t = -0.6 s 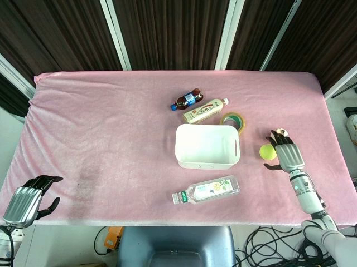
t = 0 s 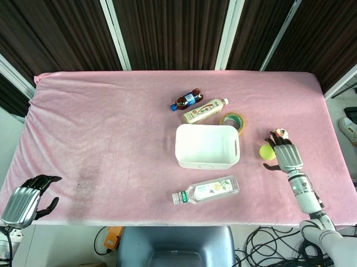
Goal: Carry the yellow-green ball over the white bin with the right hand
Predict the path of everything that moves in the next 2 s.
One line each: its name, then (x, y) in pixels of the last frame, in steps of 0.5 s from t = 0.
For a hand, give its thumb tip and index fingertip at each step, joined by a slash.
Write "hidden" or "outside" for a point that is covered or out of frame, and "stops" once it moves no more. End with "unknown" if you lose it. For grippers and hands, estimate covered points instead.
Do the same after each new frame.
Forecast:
yellow-green tennis ball: (268, 152) (271, 151) (255, 142) (224, 145) (218, 146)
right hand: (264, 164)/(265, 139) (266, 158)/(268, 141) (249, 150)/(254, 130) (220, 154)/(220, 135) (234, 165)/(235, 135)

